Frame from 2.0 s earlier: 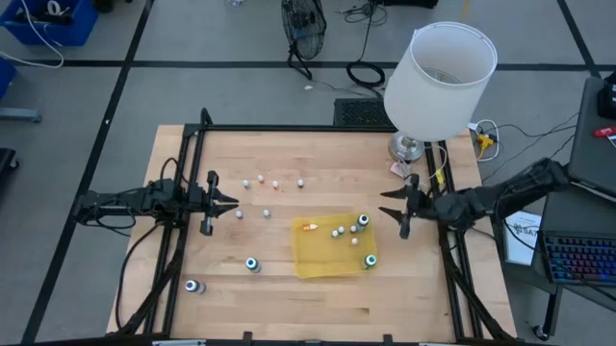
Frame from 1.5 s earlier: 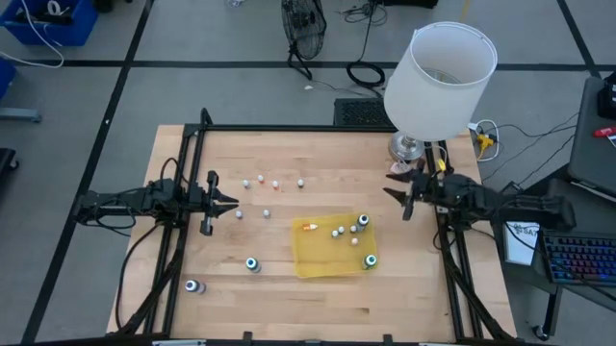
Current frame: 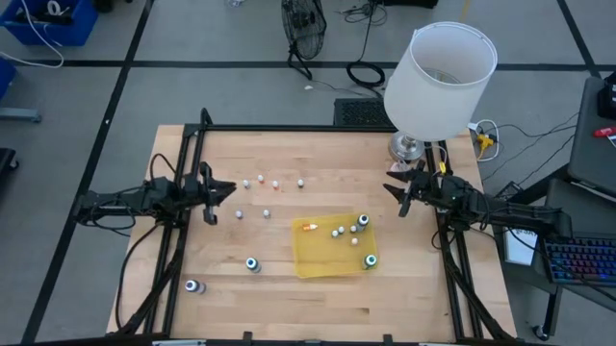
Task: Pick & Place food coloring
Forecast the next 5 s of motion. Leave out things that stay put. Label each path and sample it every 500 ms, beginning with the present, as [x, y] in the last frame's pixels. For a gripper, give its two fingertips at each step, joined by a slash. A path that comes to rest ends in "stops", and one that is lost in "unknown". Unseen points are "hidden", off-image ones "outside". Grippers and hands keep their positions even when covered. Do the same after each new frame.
robot's left gripper: [237, 184]/[237, 187] [234, 171]/[236, 175] [237, 198]/[244, 209] [236, 205]/[242, 216] [234, 207]/[241, 217] [235, 209]/[240, 217] [238, 213]/[240, 216] [244, 216]/[245, 220] [270, 213]/[271, 217] [299, 228]/[299, 233] [299, 230]/[298, 234]

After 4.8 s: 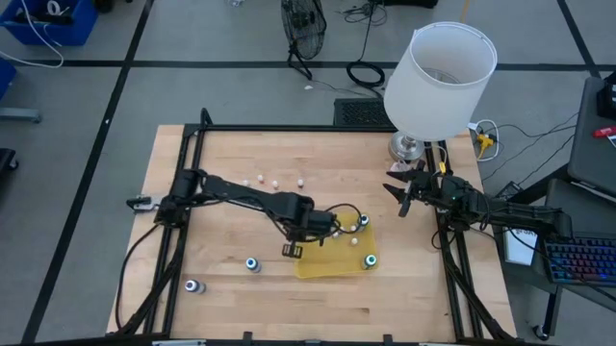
robot's left gripper: [300, 230]/[299, 234] [299, 232]/[298, 235] [299, 225]/[297, 239] [274, 202]/[276, 217] [264, 205]/[266, 218] [264, 209]/[266, 222] [265, 207]/[267, 220] [265, 209]/[267, 222] [265, 209]/[267, 222] [266, 212]/[267, 218] [269, 212]/[269, 216]

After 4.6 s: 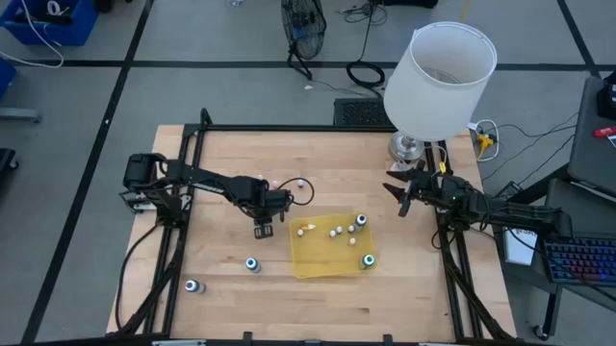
robot's left gripper: [266, 213]/[267, 218] [273, 212]/[274, 216] [310, 217]/[309, 222] [320, 231]/[319, 235] [320, 229]/[319, 233] [320, 231]/[319, 236] [320, 231]/[319, 237] [320, 230]/[319, 237] [324, 224]/[321, 239] [305, 203]/[304, 218] [262, 176]/[267, 187]

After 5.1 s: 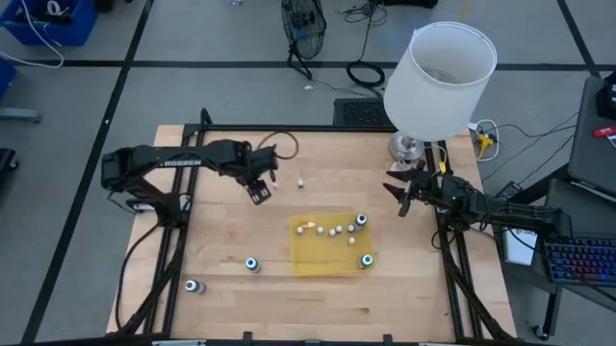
robot's left gripper: [254, 175]/[260, 186] [241, 177]/[250, 188] [243, 176]/[252, 187] [243, 177]/[252, 188] [242, 178]/[251, 189] [242, 181]/[251, 192] [244, 179]/[252, 190] [242, 178]/[250, 190] [244, 180]/[249, 188] [248, 188]/[249, 191] [276, 200]/[276, 204]

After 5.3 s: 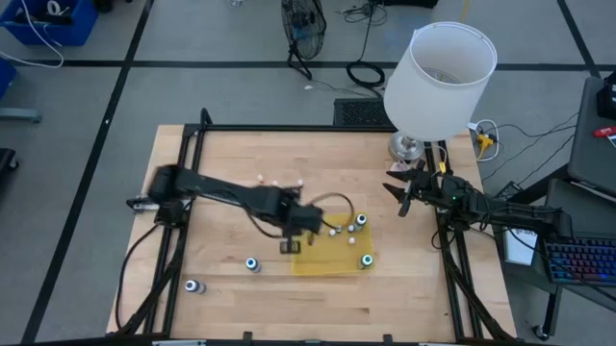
robot's left gripper: [299, 220]/[299, 224] [310, 237]/[309, 241] [310, 236]/[308, 243] [311, 226]/[309, 238] [299, 167]/[303, 183] [298, 166]/[301, 181] [300, 173]/[303, 188] [300, 175]/[302, 190] [301, 176]/[303, 191] stops

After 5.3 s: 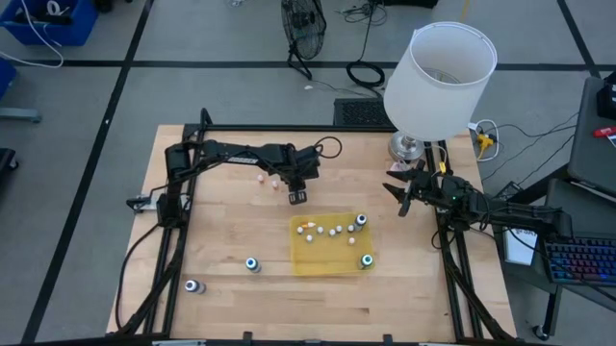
robot's left gripper: [302, 181]/[303, 185] [308, 193]/[308, 198] [310, 240]/[309, 245] [306, 247]/[305, 252] [304, 249]/[303, 256] [303, 239]/[303, 251] [278, 182]/[280, 194] [255, 167]/[263, 177] [255, 169]/[263, 180] [259, 175]/[267, 186] [259, 176]/[267, 187]

